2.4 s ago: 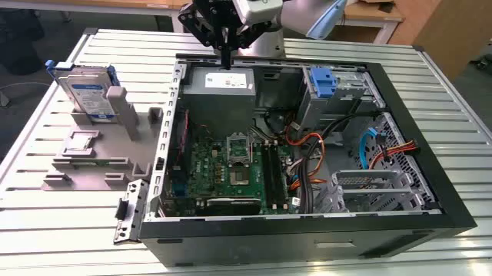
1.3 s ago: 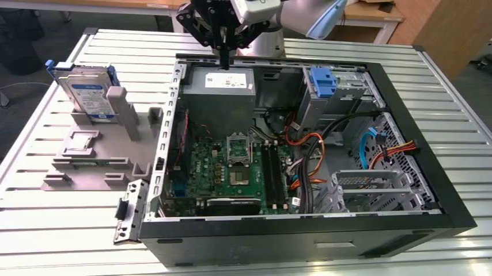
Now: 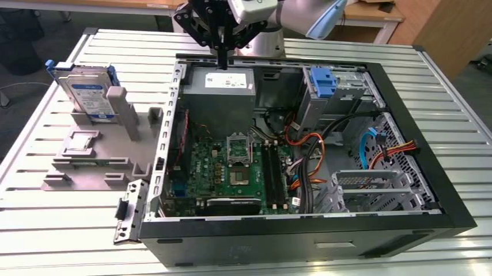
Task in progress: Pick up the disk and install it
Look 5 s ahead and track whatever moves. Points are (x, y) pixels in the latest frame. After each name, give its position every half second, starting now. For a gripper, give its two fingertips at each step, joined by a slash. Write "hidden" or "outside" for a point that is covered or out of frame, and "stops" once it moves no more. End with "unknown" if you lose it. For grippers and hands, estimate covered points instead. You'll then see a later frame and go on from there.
gripper: (225, 67)/(225, 67) (224, 67)/(224, 67) (223, 67)/(222, 67) (221, 67)/(221, 67) (219, 67)/(219, 67) (215, 66)/(215, 66) (215, 65)/(214, 65) (213, 64)/(213, 64) (208, 64)/(208, 64) (204, 64)/(204, 64) (200, 64)/(200, 64)

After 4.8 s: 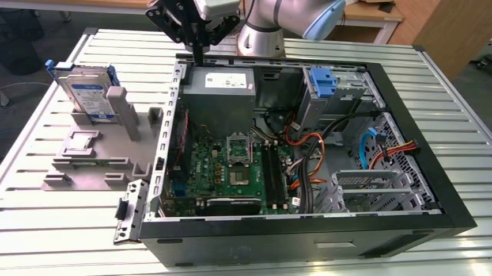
gripper: (202, 64)/(202, 64) (198, 64)/(197, 64) (194, 64)/(194, 64) (190, 64)/(190, 64) (187, 63)/(187, 63) (182, 63)/(182, 63) (179, 63)/(179, 63) (177, 61)/(177, 61) (175, 59)/(174, 59) (170, 59)/(170, 59) (165, 59)/(165, 59)

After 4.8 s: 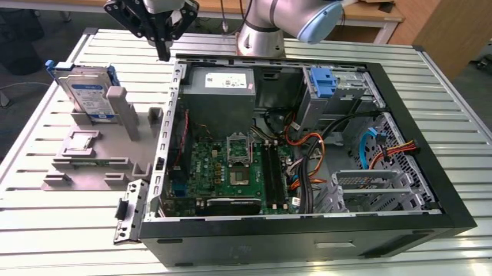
gripper: (167, 59)/(167, 59) (163, 59)/(162, 59) (158, 58)/(158, 58) (155, 58)/(154, 58) (151, 58)/(151, 58) (148, 58)/(148, 58) (145, 58)/(145, 58) (141, 58)/(141, 58) (137, 58)/(137, 58) (133, 58)/(133, 58) (129, 58)/(129, 58)

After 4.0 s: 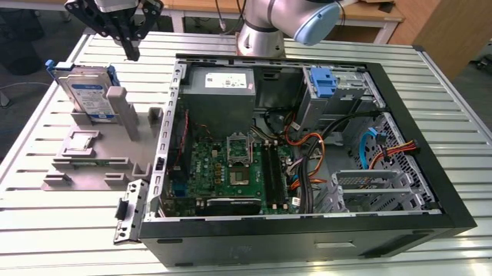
gripper: (137, 58)/(137, 58) (133, 58)/(133, 58) (129, 58)/(129, 58) (126, 58)/(126, 58) (123, 58)/(123, 58) (120, 57)/(120, 57) (117, 57)/(116, 57) (113, 56)/(113, 56) (107, 56)/(107, 56) (100, 55)/(100, 55) (93, 55)/(93, 55)

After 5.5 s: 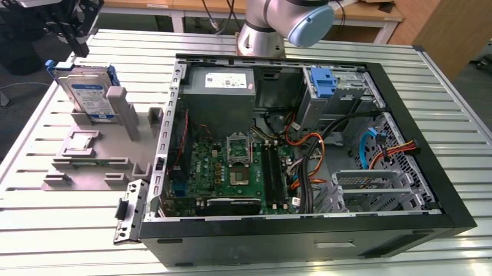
gripper: (84, 55)/(84, 55) (74, 54)/(74, 54) (69, 54)/(69, 54) stops

